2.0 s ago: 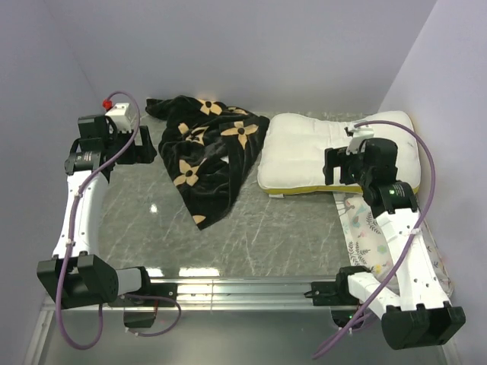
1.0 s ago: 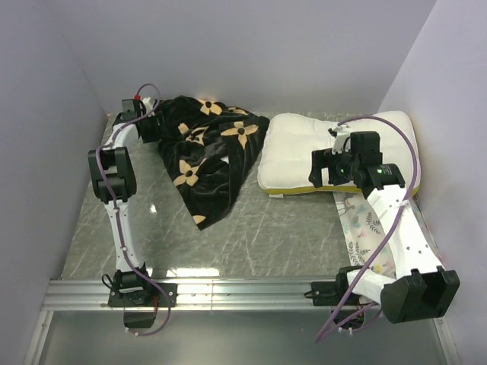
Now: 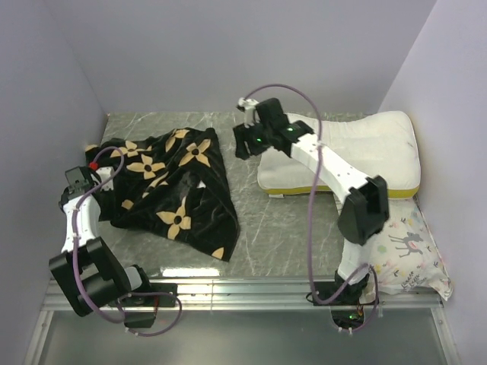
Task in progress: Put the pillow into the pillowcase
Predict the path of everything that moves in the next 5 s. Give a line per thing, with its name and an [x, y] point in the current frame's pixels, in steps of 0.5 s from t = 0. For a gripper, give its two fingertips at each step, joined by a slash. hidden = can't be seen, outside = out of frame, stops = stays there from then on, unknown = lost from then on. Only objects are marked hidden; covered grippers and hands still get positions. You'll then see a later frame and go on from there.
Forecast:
black pillowcase with tan flowers: [172, 188] [172, 188] [172, 188] [175, 183] [178, 182] [181, 181] [186, 174] stops
robot's left gripper: [114, 218]/[116, 218] [102, 197]/[125, 193] [109, 200]/[129, 193] [116, 208]/[116, 208] [102, 186]/[122, 184] [134, 173]/[147, 171] [121, 157]/[129, 154] [120, 148]/[143, 146] [126, 146]/[150, 148] [144, 155]/[164, 159] [156, 157]/[176, 160]
robot's right gripper: [236, 156]/[248, 150] [186, 170]/[197, 160] [196, 173]/[201, 168] [230, 147]/[230, 147] [245, 145]/[261, 142] [224, 214]/[230, 210] [240, 232]/[248, 226] [270, 148]/[292, 138] [275, 158]/[295, 150] [298, 144]/[312, 127] [303, 161]/[304, 157]

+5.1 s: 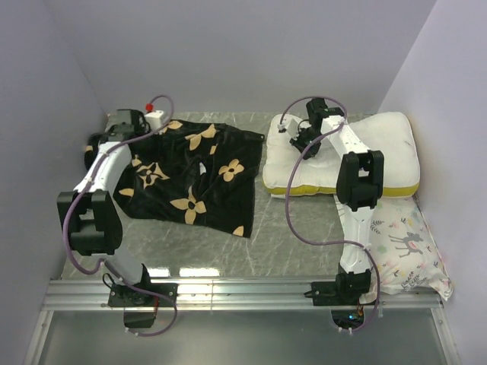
white pillow with yellow edge: [342, 155] [337, 151] [331, 154] [296, 170] [279, 183] [279, 186] [279, 186] [278, 186] [266, 182] [261, 175] [260, 157]
black pillowcase with tan flowers: [183, 174] [183, 174] [183, 174] [181, 174] [181, 174] [181, 174] [181, 174] [181, 174] [178, 172] [172, 170] [170, 169]
robot's left gripper: [159, 157]/[179, 161] [193, 169]/[205, 170] [188, 164]/[193, 165] [191, 155]/[191, 155] [188, 162]/[191, 162] [179, 171]/[192, 171] [184, 162]/[189, 162] [188, 158]/[188, 158] [189, 145]/[189, 145] [189, 160]/[189, 160] [188, 164]/[188, 164]
robot's right gripper: [304, 159]/[304, 159] [303, 146]/[303, 146] [298, 148]/[298, 148] [268, 164]/[268, 164] [255, 179]/[255, 179] [257, 186]/[257, 186] [257, 186]/[257, 186] [257, 187]/[257, 187] [243, 180]/[243, 180] [238, 171]/[238, 171] [234, 144]/[234, 144]

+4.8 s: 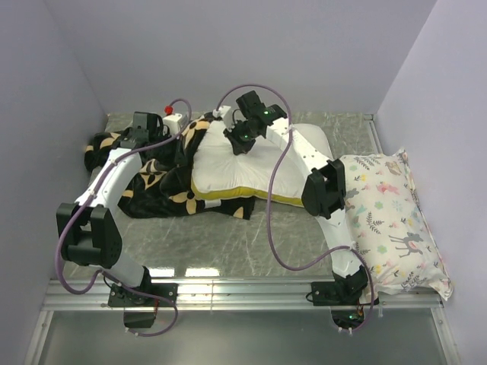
white pillow with yellow edge: [261, 162] [257, 148] [253, 153] [255, 150] [254, 148] [251, 145] [252, 145] [248, 155] [245, 164] [243, 167] [241, 167]
black pillowcase with tan flowers: [170, 169] [170, 169] [170, 168] [168, 167] [167, 166] [164, 163] [165, 163] [162, 166] [158, 178] [156, 185] [157, 185]
robot's left gripper: [188, 163]/[188, 163] [192, 163]/[193, 163] [179, 177]/[189, 178] [157, 185]/[177, 185] [159, 191]/[177, 190] [171, 185]/[184, 183] [182, 182]/[188, 181] [200, 174]/[200, 174] [192, 199]/[201, 202] [166, 116]/[183, 117] [177, 134]/[188, 134]
robot's right gripper: [236, 153]/[236, 153] [225, 149]/[225, 149] [225, 158]/[237, 146] [221, 209]/[226, 186] [206, 178]/[207, 175] [205, 160]/[205, 160] [206, 162]/[206, 162] [192, 165]/[192, 165] [206, 191]/[214, 185] [223, 124]/[237, 116] [215, 157]/[225, 153]

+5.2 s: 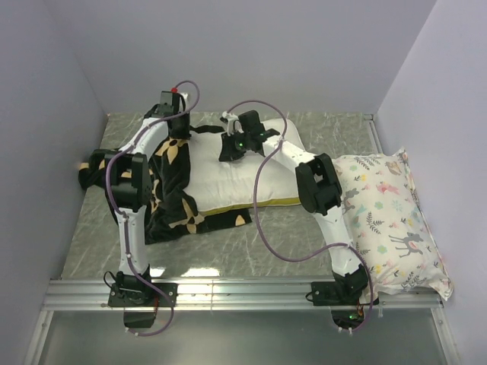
white pillow with yellow edge: [240, 167] [244, 188] [246, 201] [245, 206] [245, 206] [244, 206] [245, 218] [240, 215] [231, 204] [223, 196] [218, 193]
black pillowcase with tan flowers: [157, 185] [160, 177] [161, 180] [161, 183] [161, 183] [161, 183] [162, 184] [163, 180] [167, 165] [173, 151] [177, 148]
robot's left gripper: [190, 138]/[190, 138] [227, 137]/[227, 137] [223, 150]/[223, 150] [220, 155]/[226, 157] [216, 148]/[224, 157] [218, 154]/[225, 167] [244, 166]/[244, 185] [238, 175]/[238, 175] [218, 155]/[218, 155] [228, 141]/[236, 151] [139, 131]/[155, 134]
robot's right gripper: [219, 161]/[220, 161] [223, 168]/[223, 168] [254, 136]/[267, 131] [244, 148]/[255, 143] [237, 149]/[247, 144] [243, 160]/[243, 160] [257, 165]/[257, 165] [265, 170]/[265, 170] [279, 172]/[279, 172] [281, 162]/[293, 158] [239, 165]/[251, 155]

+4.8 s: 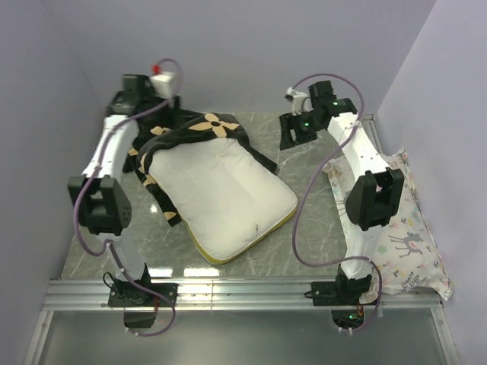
white pillow with yellow edge: [218, 193] [218, 193] [222, 193] [238, 194] [239, 192] [239, 191] [236, 189] [234, 188] stops
black pillowcase with tan flowers: [177, 148] [177, 148] [177, 150] [175, 162] [165, 181] [166, 181] [169, 177] [172, 172] stops
robot's left gripper: [171, 120]/[186, 124] [143, 148]/[157, 153] [162, 156]/[162, 156] [207, 189]/[207, 189] [195, 183]/[202, 188] [191, 140]/[206, 148] [212, 143]/[212, 143] [252, 151]/[253, 152] [179, 138]/[194, 143] [143, 152]/[159, 151] [141, 157]/[158, 160]
robot's right gripper: [279, 149]/[293, 145] [208, 181]/[221, 172] [221, 190]/[226, 189] [227, 186]/[228, 186] [229, 175]/[239, 175] [274, 161]/[290, 163] [277, 176]/[283, 177] [268, 163]/[270, 164] [267, 163]/[285, 161] [229, 219]/[237, 194] [228, 225]/[233, 203]

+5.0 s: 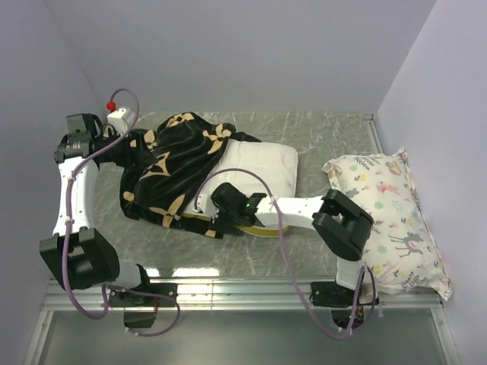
white pillow with yellow edge: [232, 186] [231, 183] [230, 179] [230, 179] [228, 177] [223, 181] [224, 189] [223, 192] [223, 198] [222, 204] [221, 208]
black pillowcase with tan flowers: [175, 171] [172, 167] [169, 163] [169, 163] [169, 161] [165, 167] [165, 171] [166, 180] [168, 194] [168, 207] [166, 209]
robot's left gripper: [141, 157]/[158, 160] [162, 203]/[169, 223] [198, 210]/[195, 232] [197, 210]/[192, 229] [235, 214]/[235, 214] [241, 227]/[239, 234] [229, 181]/[233, 201] [179, 177]/[194, 187] [214, 187]/[214, 187] [225, 192]/[232, 200] [204, 137]/[220, 144]
robot's right gripper: [228, 225]/[233, 203] [224, 191]/[224, 191] [221, 199]/[222, 198] [223, 200]/[223, 199] [216, 195]/[217, 194] [206, 205]/[206, 205] [215, 184]/[224, 183] [265, 175]/[280, 178] [263, 182]/[266, 183] [259, 184]/[263, 185] [255, 165]/[270, 167]

